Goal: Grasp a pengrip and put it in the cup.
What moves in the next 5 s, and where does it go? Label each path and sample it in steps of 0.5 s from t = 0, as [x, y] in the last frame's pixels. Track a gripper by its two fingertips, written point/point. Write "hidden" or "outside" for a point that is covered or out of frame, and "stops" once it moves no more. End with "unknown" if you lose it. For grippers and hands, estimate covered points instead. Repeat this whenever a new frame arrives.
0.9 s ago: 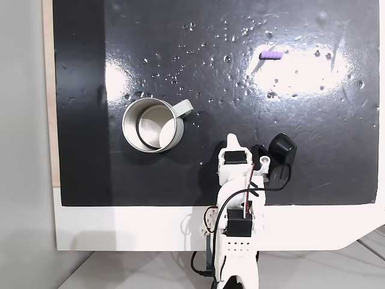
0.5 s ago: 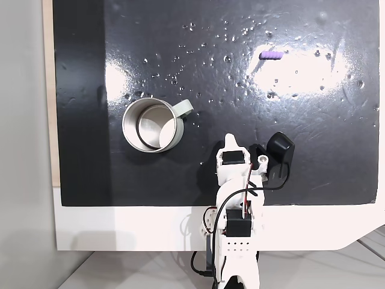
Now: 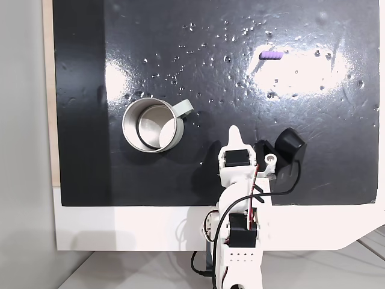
purple pen grip: [271, 55] [271, 55] [271, 55] [271, 55] hidden hidden hidden [266, 68] hidden hidden hidden
gripper: [238, 126]/[238, 126] [262, 92]/[262, 85] [266, 75]/[268, 60] [273, 69]/[276, 53] [275, 65]/[278, 47] [275, 66]/[277, 47] [275, 68]/[275, 60] [270, 67]/[270, 67] [235, 68]/[235, 67] [159, 110]/[159, 109] [150, 128]/[144, 121]

